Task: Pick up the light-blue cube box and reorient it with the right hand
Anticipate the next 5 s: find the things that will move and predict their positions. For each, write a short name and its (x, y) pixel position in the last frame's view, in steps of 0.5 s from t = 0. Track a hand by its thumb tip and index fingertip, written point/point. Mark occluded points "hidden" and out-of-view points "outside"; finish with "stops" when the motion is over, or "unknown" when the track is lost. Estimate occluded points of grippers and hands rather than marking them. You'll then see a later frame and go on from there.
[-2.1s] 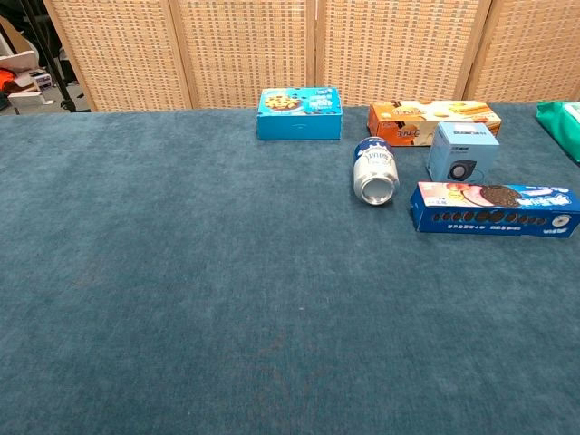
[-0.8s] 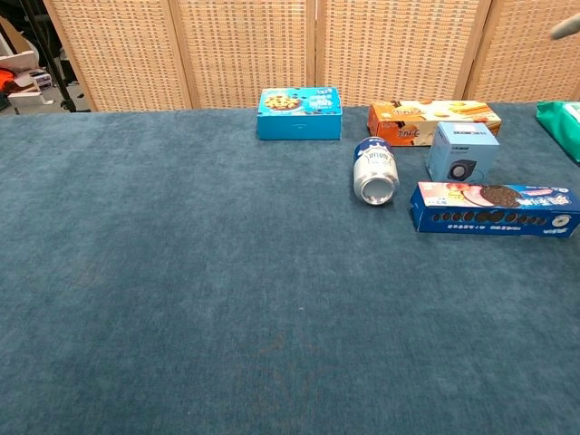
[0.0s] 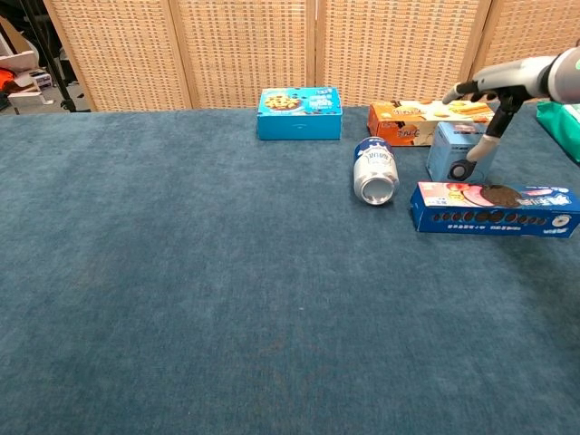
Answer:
light-blue cube box: (462, 155) (461, 150) (465, 123) (522, 163) (574, 242) (550, 262) (528, 277) (528, 277) (528, 275) (521, 262) (511, 244)
five-fingered robot hand: (469, 159)/(444, 101) (450, 169)/(449, 121) (456, 143)/(447, 89) (521, 188)/(504, 119) (578, 267)/(559, 198) (553, 294)/(526, 219) (578, 295)/(486, 193) (568, 298)/(465, 202) (548, 296)/(472, 226) (537, 280)/(483, 222) (533, 257)/(485, 194)

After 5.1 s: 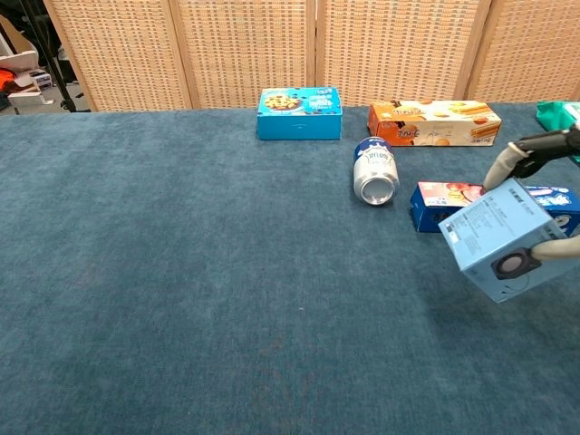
light-blue cube box: (509, 240) (502, 272) (516, 275) (521, 280) (521, 280) (521, 280) (519, 280) (505, 241) (505, 233) (510, 240) (509, 251)
five-fingered robot hand: (532, 253)/(485, 188) (530, 286)/(485, 213) (553, 280)/(495, 184) (578, 277)/(512, 175) (578, 313)/(468, 216) (559, 312)/(462, 241) (539, 309)/(469, 250) (521, 268)/(468, 200) (520, 250)/(478, 187) (522, 248)/(489, 194) (519, 263)/(488, 204)

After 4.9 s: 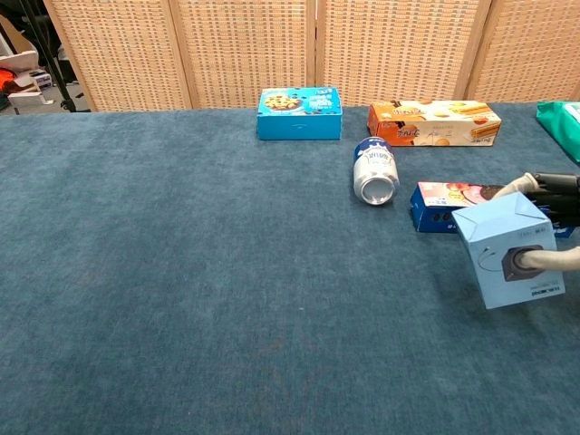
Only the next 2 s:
light-blue cube box: (509, 249) (506, 259) (528, 250) (535, 263) (542, 267)
five-fingered robot hand: (518, 260)/(489, 203) (522, 274)/(482, 210) (549, 271)/(502, 190) (562, 299)/(508, 195) (578, 276)/(530, 169)

